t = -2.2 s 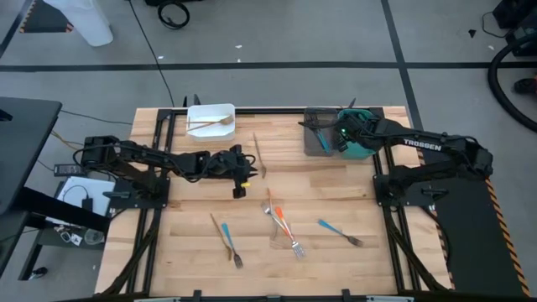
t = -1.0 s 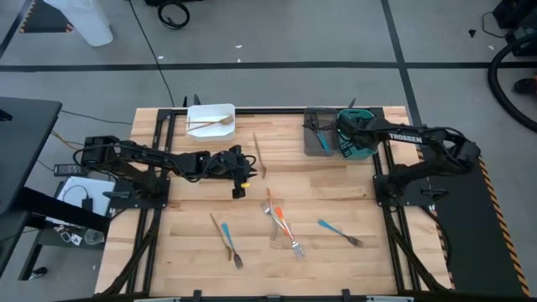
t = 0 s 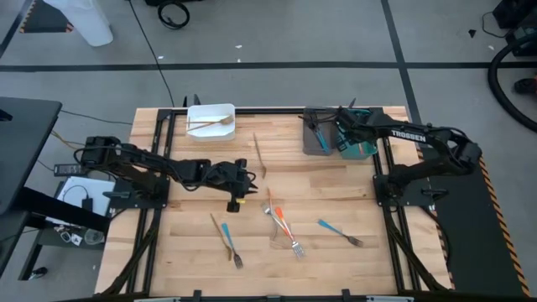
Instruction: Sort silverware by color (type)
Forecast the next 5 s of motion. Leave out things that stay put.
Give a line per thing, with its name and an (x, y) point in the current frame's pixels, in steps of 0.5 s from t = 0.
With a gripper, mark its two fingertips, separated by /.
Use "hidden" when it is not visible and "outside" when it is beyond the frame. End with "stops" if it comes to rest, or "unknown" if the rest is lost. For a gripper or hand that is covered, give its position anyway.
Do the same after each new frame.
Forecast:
orange-handled fork: (278, 221) (278, 221) (278, 221) (278, 221) (278, 221) (275, 221) (266, 219) (264, 204) (265, 190) (269, 185) (270, 185)
orange-handled fork: (289, 232) (289, 232) (289, 232) (289, 232) (289, 232) (292, 229) (301, 217) stops
robot's left gripper: (258, 189)/(257, 192) (259, 194)/(259, 197) (267, 201)/(266, 203) (267, 204)/(265, 210) (267, 204)/(262, 210) (267, 201)/(264, 205) (263, 202)/(263, 202) (264, 196)/(264, 196) (270, 186)/(270, 186) (275, 178)/(275, 178) (274, 178)/(274, 178)
robot's right gripper: (351, 135)/(355, 134) (342, 132)/(345, 130) (331, 141)/(334, 138) (322, 146)/(325, 144) (321, 148)/(324, 145) (321, 148)/(324, 145) (320, 150)/(322, 148) (308, 162)/(310, 158) (298, 173)/(299, 165) (294, 178)/(294, 171) (287, 178)/(287, 171)

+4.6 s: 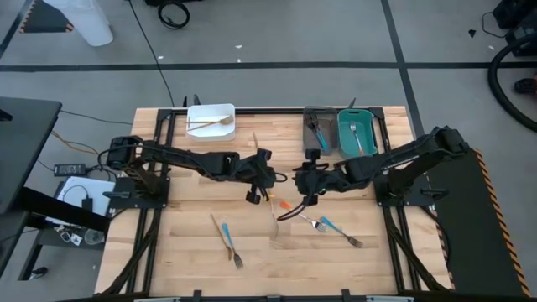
orange-handled fork: (269, 185) (270, 185) (274, 181) (295, 174) hidden hidden hidden hidden hidden hidden hidden
robot's left gripper: (275, 178)/(275, 178) (274, 178)/(274, 178) (276, 171)/(275, 174) (267, 170)/(267, 175) (263, 175)/(262, 179) (264, 180)/(264, 184) (264, 180)/(264, 184) (264, 180)/(264, 183) (264, 180)/(264, 183) (264, 182)/(264, 185) (263, 188)/(262, 191)
robot's right gripper: (292, 178)/(293, 171) (287, 177)/(287, 171) (288, 174)/(288, 173) (302, 170)/(302, 170) (315, 158)/(315, 158) (337, 134)/(337, 134) (353, 125)/(353, 125) (357, 129)/(357, 129) (353, 135)/(355, 134) (352, 138)/(354, 136) (346, 134)/(348, 133)

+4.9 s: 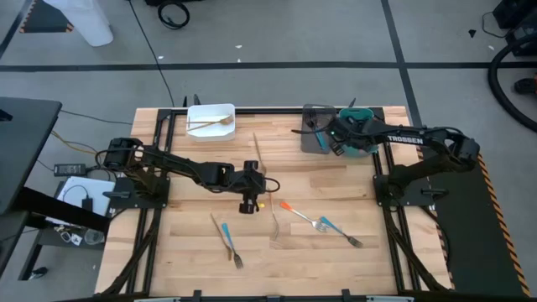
orange-handled fork: (273, 214) (273, 214) (273, 214) (273, 214) (273, 214) (273, 214) hidden hidden hidden hidden (298, 133)
robot's left gripper: (264, 187)/(264, 191) (257, 198)/(256, 201) (267, 198)/(265, 204) (272, 194)/(268, 201) (272, 188)/(268, 195) (270, 190)/(267, 194) (267, 193)/(266, 194) (267, 189)/(266, 189) (268, 162)/(268, 162) (276, 138)/(276, 139) (286, 136)/(286, 137)
robot's right gripper: (348, 134)/(350, 133) (337, 136)/(339, 135) (325, 141)/(326, 140) (314, 150)/(315, 148) (313, 151)/(314, 149) (312, 151)/(314, 149) (312, 151)/(314, 149) (312, 152)/(313, 150) (311, 146)/(312, 144) (308, 150)/(309, 147) (306, 142)/(309, 137)

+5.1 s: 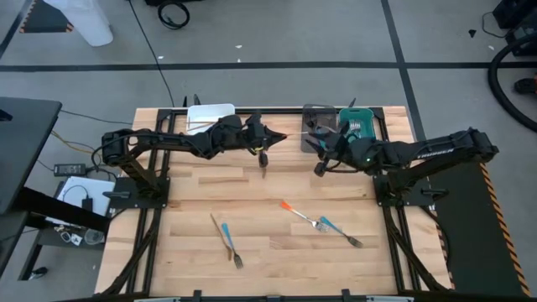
orange-handled fork: (298, 133) (301, 136) (304, 138) (304, 137) (309, 134) (317, 134) (328, 129) (343, 131) (352, 132) (356, 133) (356, 135)
robot's left gripper: (286, 136)/(286, 137) (289, 137)/(289, 138) (290, 141)/(290, 142) (290, 139)/(290, 139) (287, 138)/(287, 147) (281, 153)/(281, 161) (277, 169)/(276, 177) (270, 178)/(270, 185) stops
robot's right gripper: (306, 139)/(309, 134) (300, 138)/(303, 129) (296, 137)/(297, 129) (296, 134)/(296, 134) (296, 135)/(296, 135) (301, 130)/(301, 130) (316, 115)/(317, 115) (334, 113)/(334, 112) (346, 116)/(346, 116) (357, 126)/(357, 125) (362, 133)/(362, 133)

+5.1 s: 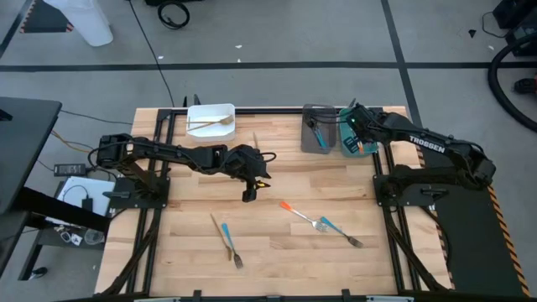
robot's left gripper: (271, 178)/(270, 186) (269, 179)/(268, 186) (268, 180)/(267, 187) (258, 191)/(256, 199) (238, 205)/(235, 212) (241, 198)/(237, 205) (257, 177)/(254, 184) (259, 164)/(255, 170) (264, 161)/(260, 167) (263, 158)/(259, 163) (261, 159)/(258, 163)
robot's right gripper: (362, 133)/(362, 133) (358, 138)/(360, 137) (356, 140)/(358, 139) (339, 142)/(341, 141) (315, 141)/(316, 139) (303, 152)/(304, 150) (299, 162)/(299, 160) (292, 170)/(292, 168) (288, 173)/(288, 171) stops

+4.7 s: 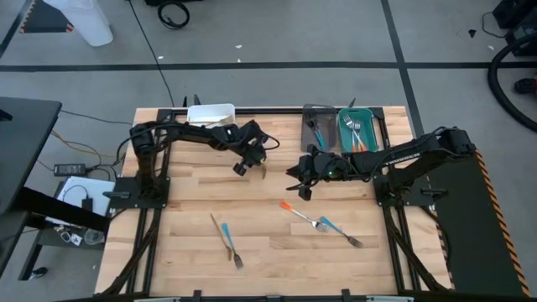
wooden fork: (260, 156) (261, 159) hidden hidden hidden hidden (210, 117) (209, 119) (209, 122) (211, 125) (212, 128)
robot's left gripper: (265, 159)/(261, 164) (258, 163)/(257, 165) (261, 169)/(260, 169) (259, 161)/(259, 161) (243, 141)/(243, 142) (225, 120)/(225, 121) (218, 108)/(219, 108) (216, 115)/(216, 116) (218, 117)/(219, 118) (213, 118)/(216, 124) (209, 124)/(211, 130)

